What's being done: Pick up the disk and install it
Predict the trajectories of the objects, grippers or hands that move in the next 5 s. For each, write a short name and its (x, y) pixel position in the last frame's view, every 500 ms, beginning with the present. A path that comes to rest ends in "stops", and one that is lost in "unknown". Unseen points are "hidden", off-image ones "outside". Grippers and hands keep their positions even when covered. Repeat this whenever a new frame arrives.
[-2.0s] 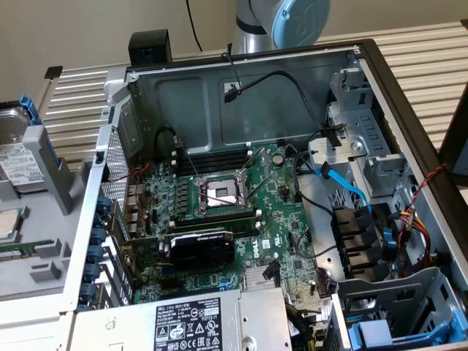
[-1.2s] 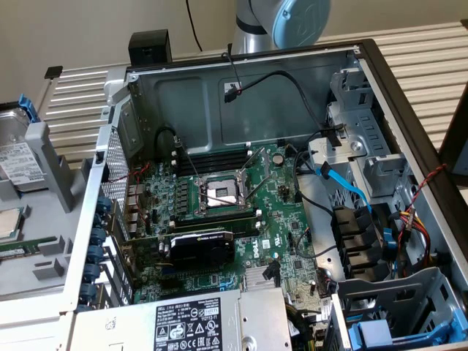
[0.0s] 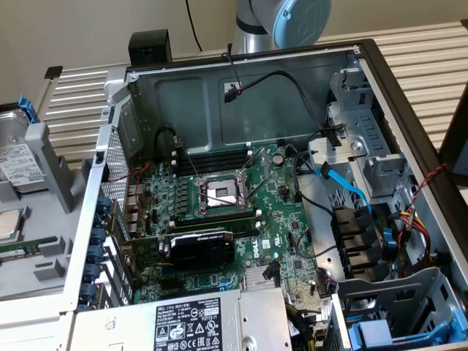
hard disk in blue caddy: (15, 146) (15, 146) (15, 146) (14, 143) (13, 139) (10, 133) (6, 123) (4, 112) (2, 101) (1, 89) (1, 81)

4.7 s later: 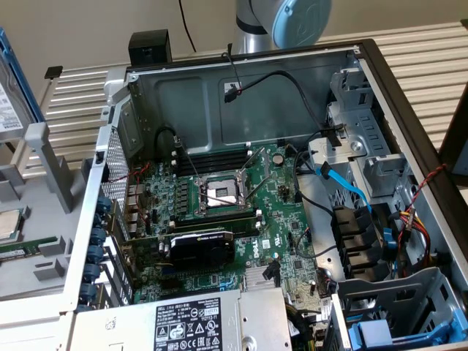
hard disk in blue caddy: (0, 85) (2, 78) (3, 71) (5, 62) (8, 51) (12, 42) (17, 32) (23, 22) (31, 15) (39, 10) (47, 5)

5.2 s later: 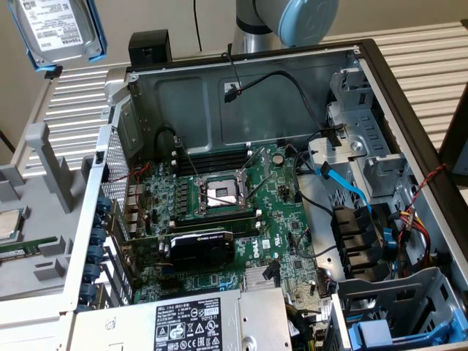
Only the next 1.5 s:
hard disk in blue caddy: (50, 3) (54, 4) (58, 5) (61, 6)

